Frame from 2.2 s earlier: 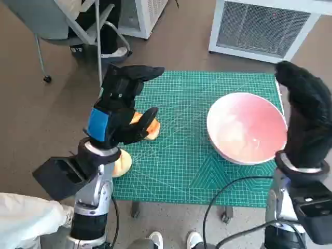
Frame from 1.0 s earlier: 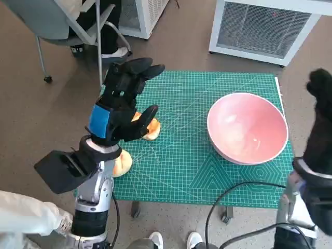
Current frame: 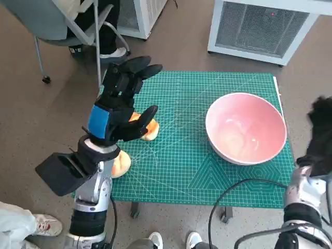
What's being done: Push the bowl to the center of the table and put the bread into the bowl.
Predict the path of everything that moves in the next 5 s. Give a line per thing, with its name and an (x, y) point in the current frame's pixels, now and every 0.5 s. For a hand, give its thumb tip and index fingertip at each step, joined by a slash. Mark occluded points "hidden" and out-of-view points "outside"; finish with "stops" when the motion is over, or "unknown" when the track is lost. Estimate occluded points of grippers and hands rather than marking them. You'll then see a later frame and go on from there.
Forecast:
pink bowl: (247, 129) (245, 127) (243, 126) (225, 122) (218, 122) (211, 122) (205, 122) stops
left robot hand: (157, 106)/(161, 66) (154, 107)/(158, 66) (151, 107)/(155, 65) (150, 109)/(152, 66) (144, 109)/(147, 66) (137, 109)/(142, 66) (130, 109)/(137, 66) (131, 120)/(149, 88) (134, 127)/(154, 105) (137, 133)/(156, 114) (139, 135)/(156, 120)
right robot hand: (331, 108)/(327, 98) (321, 106)/(305, 101) (307, 105)/(285, 101) (285, 99)/(265, 96) (291, 83)/(267, 75) (297, 67)/(268, 53) (303, 51)/(270, 31) (301, 94)/(244, 49) (301, 116)/(233, 60) (300, 118)/(230, 62) (298, 119)/(229, 64)

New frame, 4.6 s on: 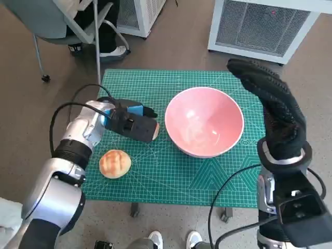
long bread roll: (141, 125) (141, 125) (138, 105) (162, 57) (188, 88) (205, 109) (206, 116) (208, 123) (207, 126) stops
left robot hand: (137, 134)/(157, 115) (139, 135)/(156, 121) (134, 114)/(154, 94) (157, 74)/(183, 44) (181, 100)/(208, 78) (182, 116)/(210, 97) (149, 117)/(180, 92) (117, 118)/(150, 87) (102, 131)/(135, 100) (99, 153)/(130, 124) (96, 175)/(126, 148)
right robot hand: (299, 118)/(230, 62) (298, 119)/(229, 64) (301, 121)/(233, 64) (301, 122)/(232, 65) (305, 131)/(234, 67) (309, 136)/(237, 69) (312, 137)/(239, 69) (315, 138)/(241, 69) (316, 136)/(240, 69) (315, 133)/(238, 68) (314, 129)/(236, 67)

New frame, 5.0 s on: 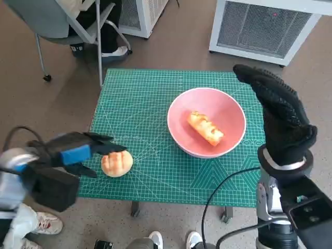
round bread bun: (116, 163) (115, 163) (115, 163) (117, 149) (122, 115) (167, 108) (188, 114) (187, 125) (189, 130) (193, 135) (197, 138)
left robot hand: (96, 175)/(126, 148) (102, 175)/(128, 153) (108, 174)/(130, 158) (114, 161)/(133, 146) (119, 128)/(138, 110) (162, 121)/(184, 106) (182, 126)/(205, 115) (187, 129)/(219, 111) (187, 119)/(212, 90) (185, 106)/(200, 64) (184, 95)/(191, 44)
right robot hand: (314, 129)/(236, 67) (314, 130)/(236, 68) (314, 132)/(236, 69) (315, 133)/(238, 70) (317, 134)/(240, 71) (317, 134)/(241, 71) (318, 137)/(243, 73) (320, 141)/(247, 75) (323, 133)/(256, 68) (325, 122)/(265, 58) (327, 113)/(273, 50)

